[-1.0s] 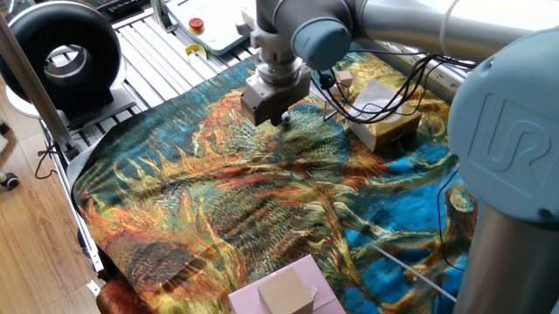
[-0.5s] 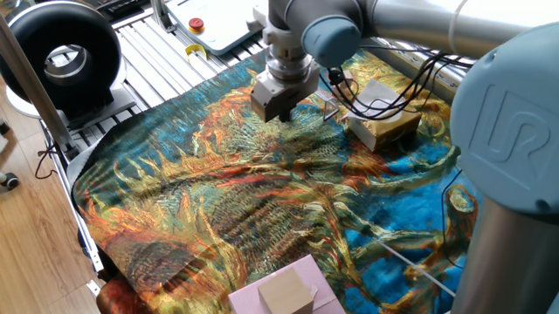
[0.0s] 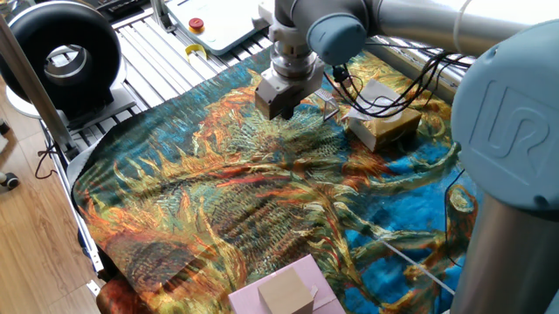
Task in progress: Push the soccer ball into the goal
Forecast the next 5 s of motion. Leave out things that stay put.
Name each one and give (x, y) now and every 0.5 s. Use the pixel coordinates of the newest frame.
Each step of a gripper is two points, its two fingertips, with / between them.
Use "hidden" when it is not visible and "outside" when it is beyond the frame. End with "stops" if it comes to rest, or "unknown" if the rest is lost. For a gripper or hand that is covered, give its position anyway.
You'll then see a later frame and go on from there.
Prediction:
small black-and-white soccer ball: (283, 111) (282, 111) (282, 111) (282, 111) (283, 110) (287, 108) (296, 103) (306, 97) stops
gripper: (285, 118)/(287, 116) (271, 123)/(274, 122) (262, 118)/(264, 117) (259, 113)/(262, 111) (264, 112)/(266, 111) (272, 111)/(275, 110) (281, 109)/(283, 108) (297, 105)/(299, 104) (300, 103)/(302, 102) (291, 103)/(294, 102) (284, 101)/(287, 99)

